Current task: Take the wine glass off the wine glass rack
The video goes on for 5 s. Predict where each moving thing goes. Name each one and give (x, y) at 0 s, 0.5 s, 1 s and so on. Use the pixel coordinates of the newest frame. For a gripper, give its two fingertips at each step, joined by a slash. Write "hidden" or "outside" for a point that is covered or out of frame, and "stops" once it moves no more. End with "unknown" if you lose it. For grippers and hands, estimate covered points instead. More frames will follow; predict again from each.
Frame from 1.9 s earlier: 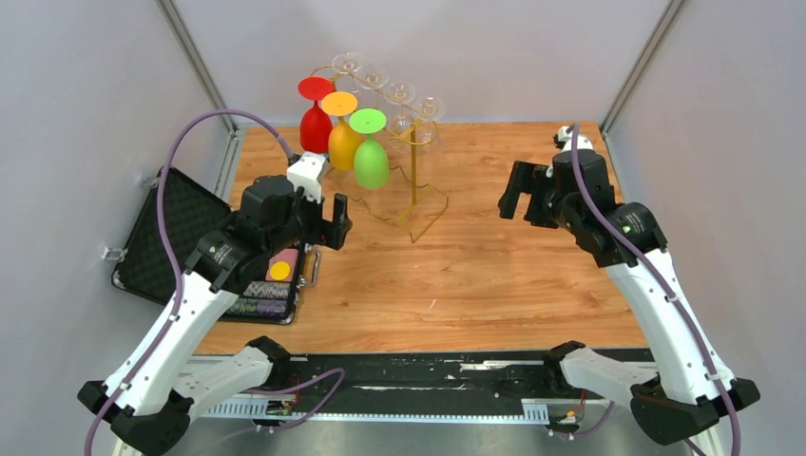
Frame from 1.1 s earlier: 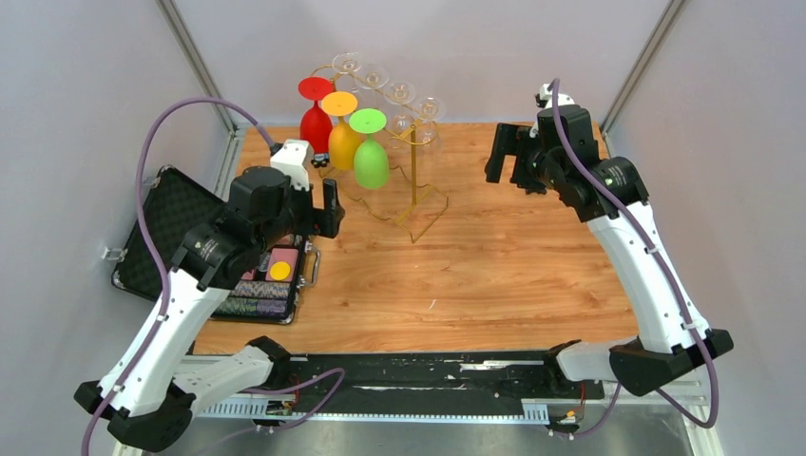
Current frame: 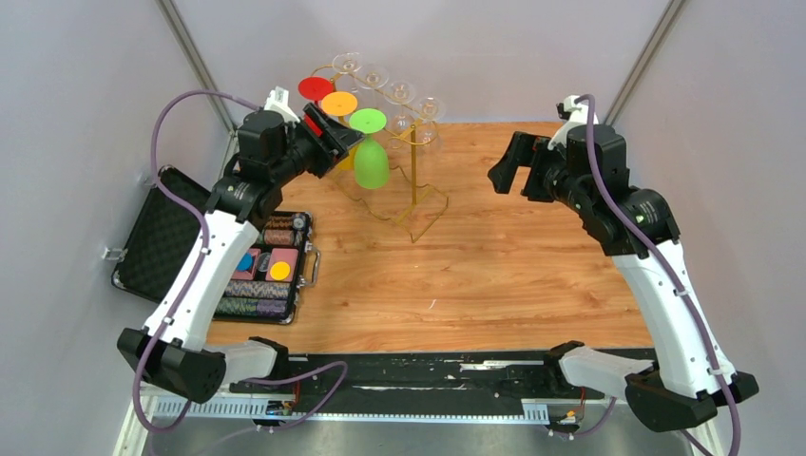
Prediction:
robot's left gripper: (345, 150)/(361, 134) (341, 137)/(348, 125) (351, 135)/(356, 125) (354, 132)/(357, 125) (353, 125)/(354, 122) (353, 123)/(354, 121) (355, 119)/(356, 118) (357, 117)/(357, 117) (350, 112)/(350, 112) (344, 119)/(344, 119) (341, 126)/(341, 126)

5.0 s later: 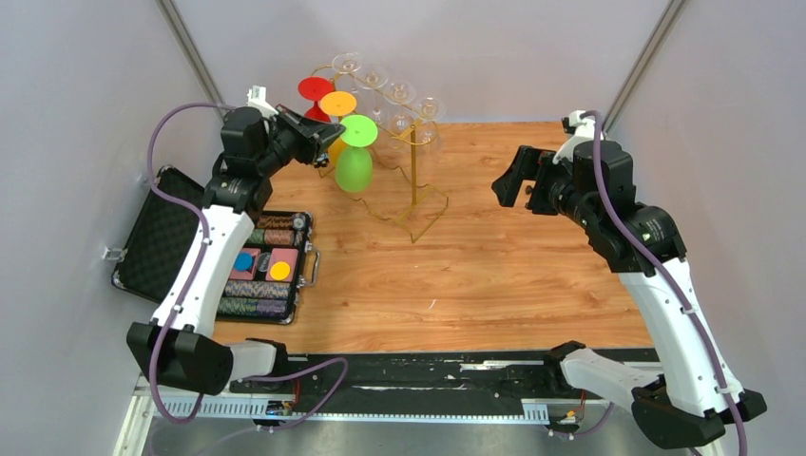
green wine glass: (355, 154) (374, 182) (394, 209) (407, 222) (417, 228) (418, 226) (414, 223) (414, 221) (414, 224) (426, 231) (440, 236)
robot's left gripper: (341, 126)/(341, 126) (352, 150)/(352, 150) (393, 201)/(393, 201) (414, 237)/(414, 237) (421, 257)/(421, 257) (425, 263)/(425, 263) (422, 262)/(422, 262) (422, 260)/(422, 260) (423, 262)/(423, 263) (409, 242)/(428, 286) (398, 226)/(425, 261)
robot's right gripper: (495, 184)/(536, 189) (485, 197)/(523, 197) (478, 216)/(512, 215) (468, 223)/(498, 230) (451, 222)/(476, 232) (431, 229)/(453, 238) (417, 240)/(436, 249) (411, 246)/(421, 251) (413, 252)/(414, 252) (424, 262)/(425, 263) (453, 269)/(455, 268)

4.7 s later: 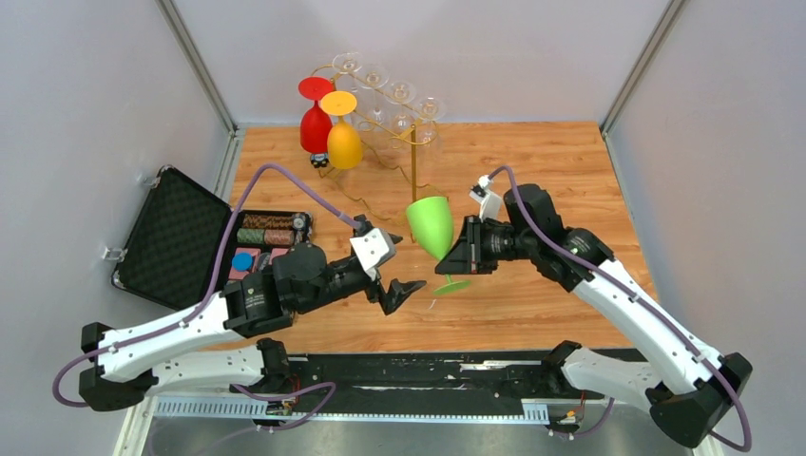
green wine glass: (436, 237) (443, 235) (445, 236) (420, 243) (408, 243) (401, 240) (390, 238) (364, 239) (341, 248) (331, 251) (329, 250)
robot's left gripper: (403, 240)/(425, 280) (382, 210)/(414, 236) (361, 200)/(393, 208) (363, 215)/(391, 218) (372, 228)/(391, 230) (380, 232)/(380, 232) (363, 228)/(363, 228) (342, 233)/(342, 233) (317, 241)/(317, 241) (308, 245)/(308, 245) (307, 244)/(307, 244)
robot's right gripper: (437, 270)/(438, 270) (461, 263)/(463, 262) (459, 263)/(460, 261) (437, 264)/(438, 261) (429, 251)/(430, 249) (426, 251)/(428, 242) (433, 252)/(453, 216) (434, 251)/(461, 221) (432, 256)/(461, 229) stops

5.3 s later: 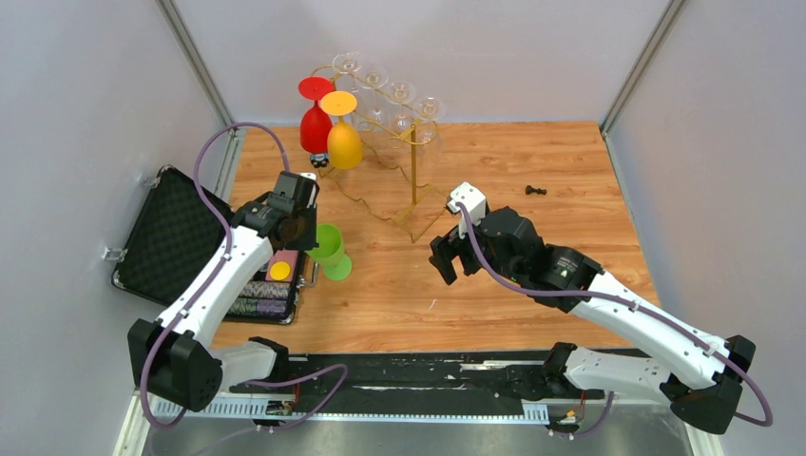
robot's left gripper: (306, 245)/(307, 245) (297, 242)/(315, 242) (285, 214)/(321, 214) (279, 189)/(320, 187) (288, 164)/(325, 154) (300, 160)/(334, 148) (299, 162)/(331, 150) (298, 165)/(331, 154) (295, 169)/(328, 158) stops
robot's right gripper: (431, 259)/(460, 234) (432, 258)/(462, 233) (434, 251)/(466, 225) (443, 207)/(480, 188) (449, 187)/(484, 176) (435, 174)/(463, 167) (445, 162)/(468, 159) (433, 175)/(450, 169) (421, 178)/(434, 167) (413, 174)/(425, 161) (404, 170)/(415, 158)

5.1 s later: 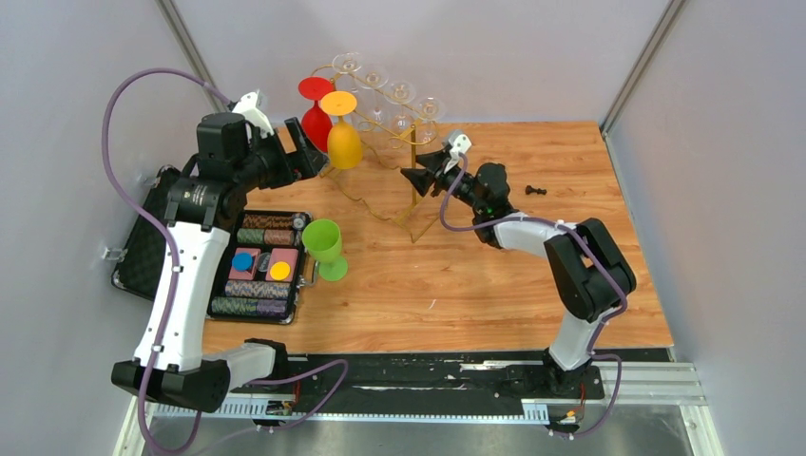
gold wire rack with hanging glasses: (385, 155) (385, 155) (385, 155) (393, 156) (411, 158) (433, 161) (455, 164) (461, 168) (457, 170) (445, 174) (431, 176)
robot's left gripper: (292, 168)/(326, 159) (289, 168)/(323, 159) (288, 171)/(323, 162) (287, 174)/(322, 165) (286, 175)/(321, 166) (287, 177)/(321, 168) (289, 180)/(323, 171) (290, 183)/(324, 175) (288, 183)/(322, 176) stops
robot's right gripper: (403, 168)/(414, 156) (404, 158)/(408, 154) (405, 155)/(407, 153) (415, 155)/(417, 154) (434, 156)/(437, 154) (463, 157)/(466, 156) (488, 163)/(491, 163) (487, 169)/(493, 167) (477, 176)/(487, 173) (459, 191)/(470, 186) (430, 202)/(446, 195)

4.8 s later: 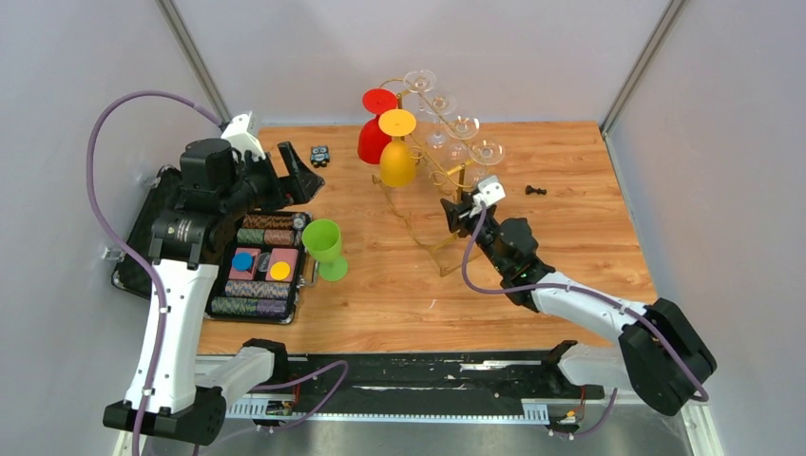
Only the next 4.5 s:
robot's right gripper: (441, 200)/(455, 193) (417, 200)/(435, 192) (416, 202)/(441, 194) (426, 209)/(453, 199) (441, 219)/(475, 202) (487, 174)/(525, 168) (500, 151)/(528, 157) (493, 146)/(510, 154) (485, 148)/(495, 154) (482, 146)/(488, 150)

